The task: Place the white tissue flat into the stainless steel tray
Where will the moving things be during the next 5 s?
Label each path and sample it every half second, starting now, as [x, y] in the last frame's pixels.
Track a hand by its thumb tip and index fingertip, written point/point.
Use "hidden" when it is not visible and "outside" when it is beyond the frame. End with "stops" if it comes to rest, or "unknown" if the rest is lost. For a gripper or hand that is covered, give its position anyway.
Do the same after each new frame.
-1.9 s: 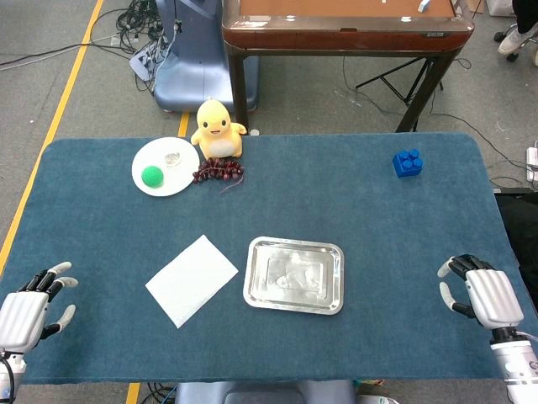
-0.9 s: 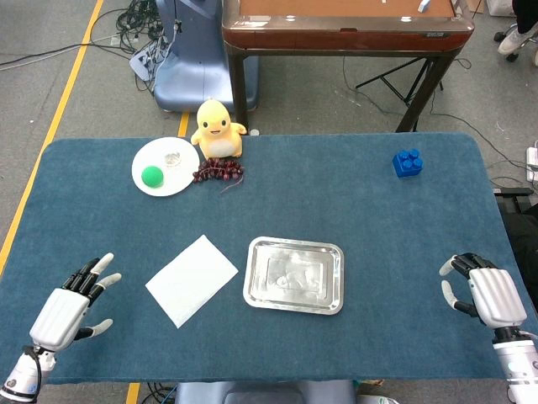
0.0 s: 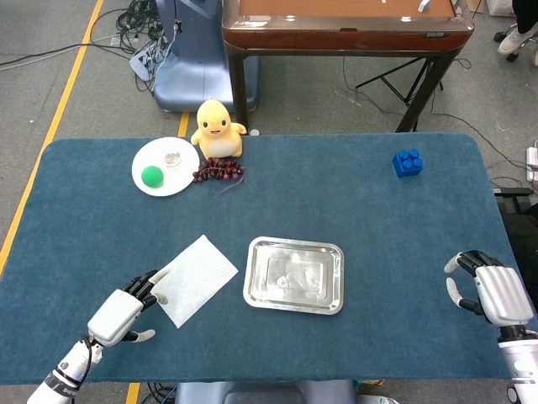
left robot hand: [155, 332]/[166, 301] [166, 321]/[175, 301] [168, 318]/[177, 300] [167, 317]/[175, 300] [165, 318]/[173, 300] [165, 319]/[173, 301] [167, 320]/[176, 303] [170, 320]/[179, 304] [171, 320]/[179, 305] [173, 315]/[179, 305] [176, 312]/[179, 305]

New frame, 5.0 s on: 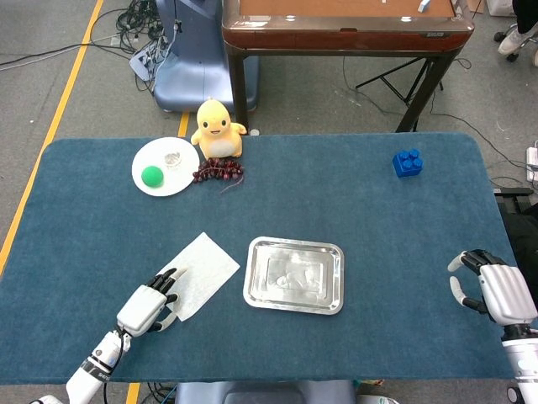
white tissue: [193, 277] [194, 276] [195, 273] [196, 267] [203, 267] [218, 282] [227, 290] [233, 294] [235, 298] [231, 291] [232, 288]
left robot hand: [176, 312]/[179, 305] [177, 311]/[179, 304] [173, 301]/[172, 296] [176, 295]/[174, 291] [185, 297]/[184, 293] [196, 309]/[195, 305] [201, 318]/[201, 314] [205, 324]/[205, 320] [204, 328]/[204, 323] [205, 321]/[205, 317] [207, 318]/[208, 315]
right robot hand: [452, 277]/[449, 270] [453, 276]/[450, 269] [454, 276]/[451, 268] [455, 275]/[452, 268] [458, 275]/[454, 267] [459, 274]/[456, 266] [461, 273]/[458, 265] [463, 272]/[459, 265] [465, 271]/[462, 264] [468, 271]/[464, 263] [469, 270]/[466, 262]

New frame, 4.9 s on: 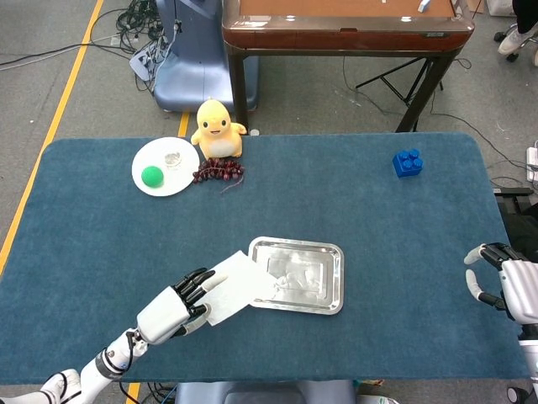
white tissue: [232, 288] [233, 291] [234, 299] [237, 297] [241, 291] [249, 287] [253, 284] [256, 279] [254, 270] [254, 273] [258, 287]
left robot hand: [207, 317]/[208, 314] [208, 321]/[210, 318] [208, 327]/[211, 324] [213, 323]/[216, 319] [220, 316]/[224, 312] [230, 310]/[234, 307] [235, 306]/[240, 302] [238, 300]/[244, 296] [237, 292]/[243, 289] [237, 298]/[242, 295] [239, 310]/[244, 307]
right robot hand: [468, 270]/[466, 263] [471, 270]/[468, 262] [473, 269]/[470, 261] [476, 268]/[473, 261] [479, 268]/[475, 260] [482, 268]/[478, 260] stops

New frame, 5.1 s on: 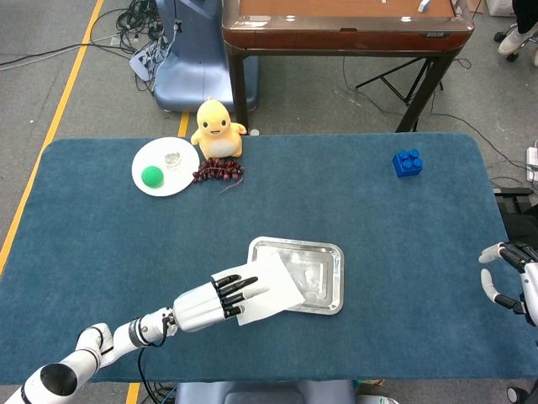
white tissue: [258, 289] [261, 287] [269, 282] [276, 280] [283, 279] [288, 278] [293, 278] stops
left robot hand: [239, 312]/[244, 309] [243, 312]/[249, 309] [242, 301]/[255, 293] [244, 297]/[264, 281] [247, 295]/[270, 277] [252, 293]/[276, 272] [257, 292]/[283, 269] [261, 292]/[289, 267] [260, 292]/[289, 262] [256, 287]/[283, 257] [244, 271]/[267, 246]
right robot hand: [484, 269]/[480, 261] [488, 269]/[484, 261] [488, 269]/[484, 261] [489, 269]/[485, 261] [493, 269]/[488, 261] [497, 268]/[493, 259] [505, 266]/[500, 257] [510, 265]/[505, 256] [513, 264]/[509, 254] [510, 264]/[505, 255] [503, 265]/[498, 256]

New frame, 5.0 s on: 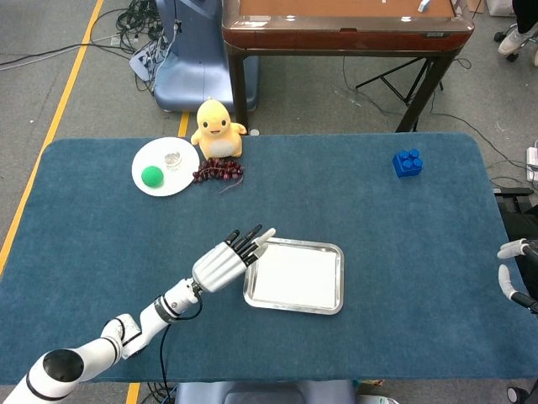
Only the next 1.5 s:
left robot hand: [244, 271]/[267, 246] [191, 263]/[206, 227] [135, 280]/[139, 239] [101, 306]/[98, 263]
right robot hand: [503, 265]/[498, 256] [492, 268]/[487, 259] [483, 271]/[479, 262] [479, 272]/[475, 264]

